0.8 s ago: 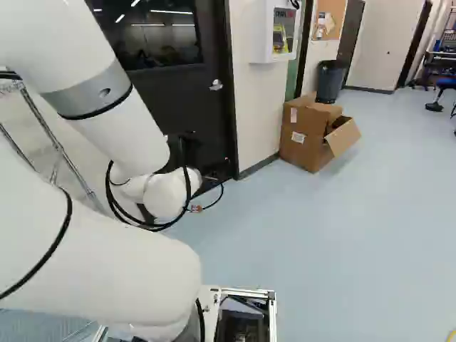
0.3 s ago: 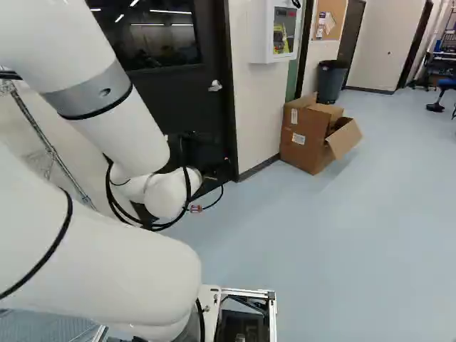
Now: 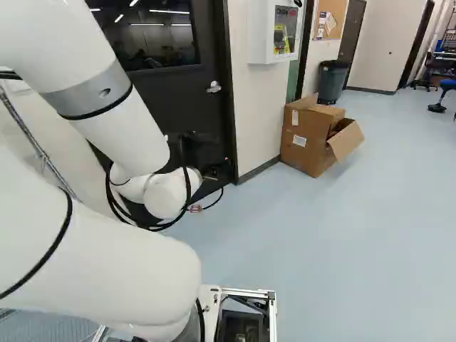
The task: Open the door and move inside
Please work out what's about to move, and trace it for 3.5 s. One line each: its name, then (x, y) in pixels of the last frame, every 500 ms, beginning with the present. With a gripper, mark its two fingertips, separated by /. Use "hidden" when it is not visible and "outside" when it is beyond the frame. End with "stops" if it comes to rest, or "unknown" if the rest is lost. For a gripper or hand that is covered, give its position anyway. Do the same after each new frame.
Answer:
black robot gripper: (204, 150)/(227, 158) (204, 150)/(227, 158) (204, 150)/(227, 158) (204, 150)/(227, 158) (204, 150)/(227, 158) (204, 148)/(227, 157) (204, 144)/(227, 152) (204, 139)/(227, 147)

